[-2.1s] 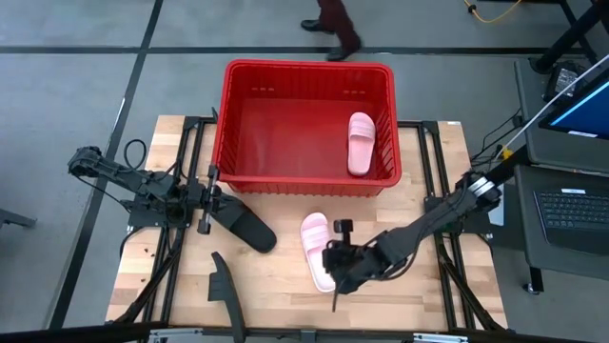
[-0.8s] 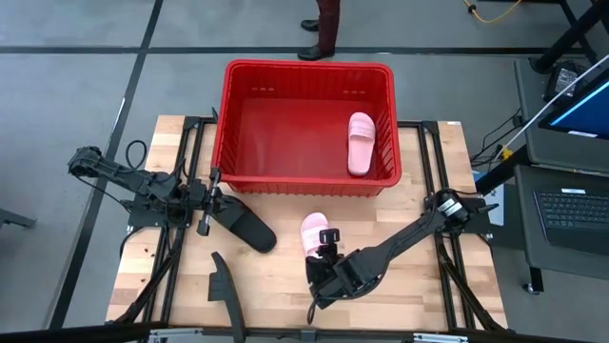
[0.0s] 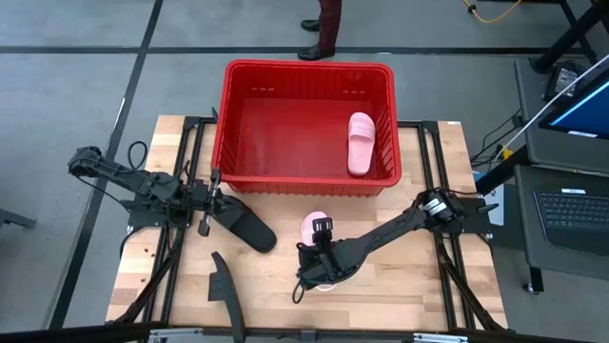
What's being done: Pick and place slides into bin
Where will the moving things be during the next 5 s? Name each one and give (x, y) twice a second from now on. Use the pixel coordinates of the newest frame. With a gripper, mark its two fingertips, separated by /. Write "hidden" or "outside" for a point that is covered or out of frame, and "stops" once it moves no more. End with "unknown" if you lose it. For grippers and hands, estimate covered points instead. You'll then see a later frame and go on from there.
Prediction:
pink slide: (319, 252) (319, 252) (320, 250) (319, 255) (320, 243) (324, 207) (327, 170) (329, 139) (327, 123) (327, 115) (327, 116)
robot's left gripper: (243, 206)/(243, 206) (243, 206)/(243, 206) (243, 206)/(243, 206) (242, 205)/(242, 205) (241, 199)/(241, 199) (241, 192)/(241, 193) (241, 187)/(241, 187) (238, 171)/(238, 171) (237, 167)/(237, 167) stops
robot's right gripper: (317, 247)/(316, 238) (318, 248)/(318, 240) (319, 243)/(319, 238) (322, 244)/(322, 244) (319, 234)/(319, 233) (318, 208)/(318, 207) (324, 162)/(324, 161) (332, 121)/(333, 120) (332, 103)/(332, 102) stops

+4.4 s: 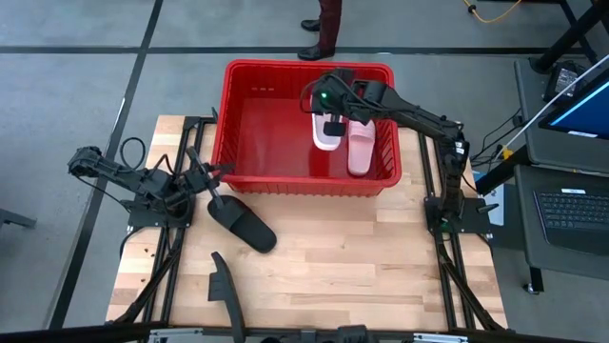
pink slide: (327, 115) (327, 116) (327, 116) (329, 121) (332, 128) (332, 131) (333, 134) stops
robot's right gripper: (330, 98)/(330, 98) (329, 98)/(330, 97) (331, 103)/(331, 103) (335, 113)/(335, 113) (337, 117)/(337, 116) (334, 119)/(334, 119) (333, 123)/(333, 123) (333, 127)/(334, 123) (331, 128)/(332, 124) (327, 124)/(327, 121) (316, 97)/(316, 96)

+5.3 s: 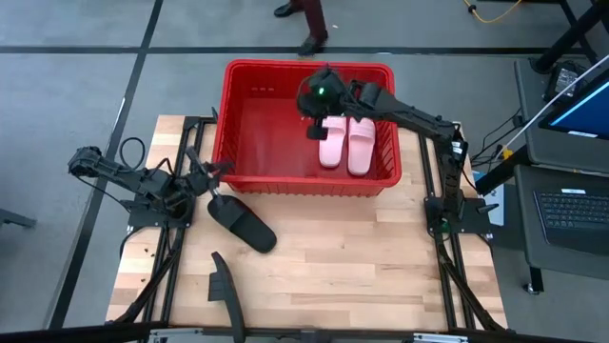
robot's left gripper: (235, 164)/(235, 164) (241, 180)/(241, 180) (242, 206)/(242, 206) (255, 219)/(255, 219) (256, 233)/(256, 233) (239, 236)/(239, 236) (232, 224)/(233, 224) (230, 221)/(235, 227) (239, 224)/(244, 232) (233, 220)/(239, 226) (236, 217)/(241, 224)
robot's right gripper: (303, 107)/(303, 106) (297, 169)/(297, 169) (302, 206)/(302, 206) (315, 215)/(315, 215) (320, 221)/(320, 220) stops

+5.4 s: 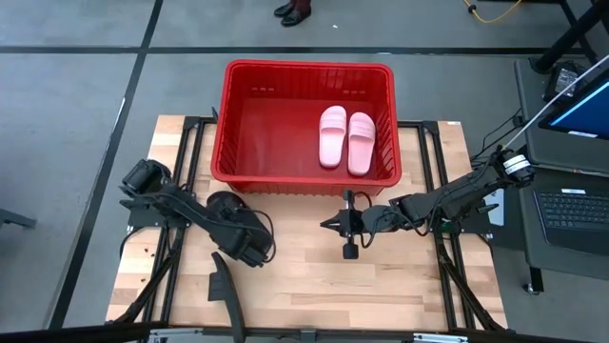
black slide: (239, 221) (239, 221) (239, 221) (239, 221) (238, 223) (247, 235) (262, 250) (264, 230) (265, 203) (265, 177) (262, 160)
robot's left gripper: (229, 215)/(234, 222) (227, 213)/(232, 219) (228, 212)/(233, 218) (228, 212)/(232, 217) (231, 214)/(231, 214) (238, 222)/(238, 222) (254, 232)/(254, 232) (267, 241)/(267, 242) (266, 221)/(266, 222) (253, 164)/(253, 164) (243, 139)/(243, 139)
robot's right gripper: (320, 226)/(320, 224) (320, 226)/(320, 224) (320, 226)/(320, 224) (320, 226)/(320, 224) (320, 226)/(320, 224) (320, 226)/(320, 224) (320, 226)/(320, 224) (320, 226)/(320, 224) (319, 224)/(319, 223) (327, 192)/(327, 191) (329, 156)/(329, 156)

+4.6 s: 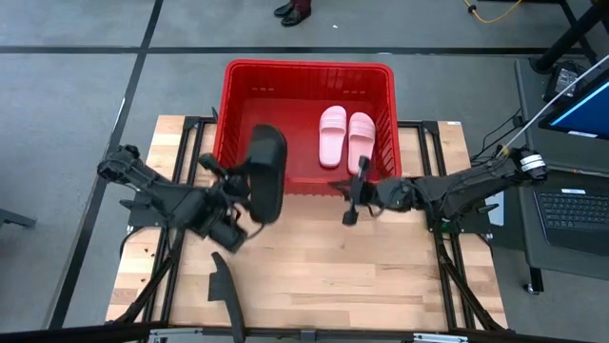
black slide: (265, 173) (262, 158) (278, 167) (296, 157) (295, 132) (289, 116) (290, 113) (298, 123) (299, 126) stops
robot's left gripper: (250, 157)/(251, 157) (245, 139)/(245, 140) (264, 154)/(264, 154) (287, 130)/(287, 130) (285, 111)/(285, 111) (277, 96)/(277, 96) (281, 98)/(282, 98) (292, 108)/(292, 108) (295, 112)/(295, 112) stops
robot's right gripper: (327, 184)/(327, 183) (329, 154)/(329, 154) (328, 160)/(328, 159) (327, 168)/(327, 167) (330, 154)/(330, 154) (336, 139)/(336, 139) (339, 131)/(339, 131) stops

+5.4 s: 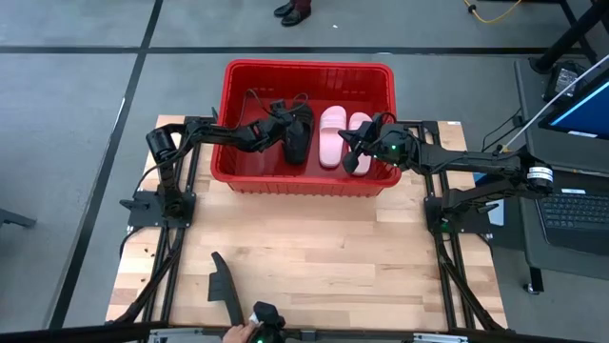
black slide: (226, 295) (226, 295) (227, 295) (232, 293) (244, 290) (252, 289) stops
robot's left gripper: (295, 119)/(295, 119) (296, 117)/(296, 119) (296, 114)/(298, 120) (298, 115)/(300, 120) (299, 116)/(301, 122) (302, 113)/(304, 119) (293, 124)/(293, 124) (296, 176)/(296, 176) (274, 238)/(274, 238) (252, 266)/(252, 266) (237, 278)/(237, 278)
robot's right gripper: (339, 132)/(339, 131) (338, 133)/(338, 132) (337, 135)/(337, 135) (337, 136)/(337, 135) (337, 136)/(337, 135) (337, 136)/(337, 135) (337, 136)/(337, 135) (329, 160)/(329, 160) (335, 214)/(335, 214) (336, 239)/(336, 239) (334, 240)/(334, 240)

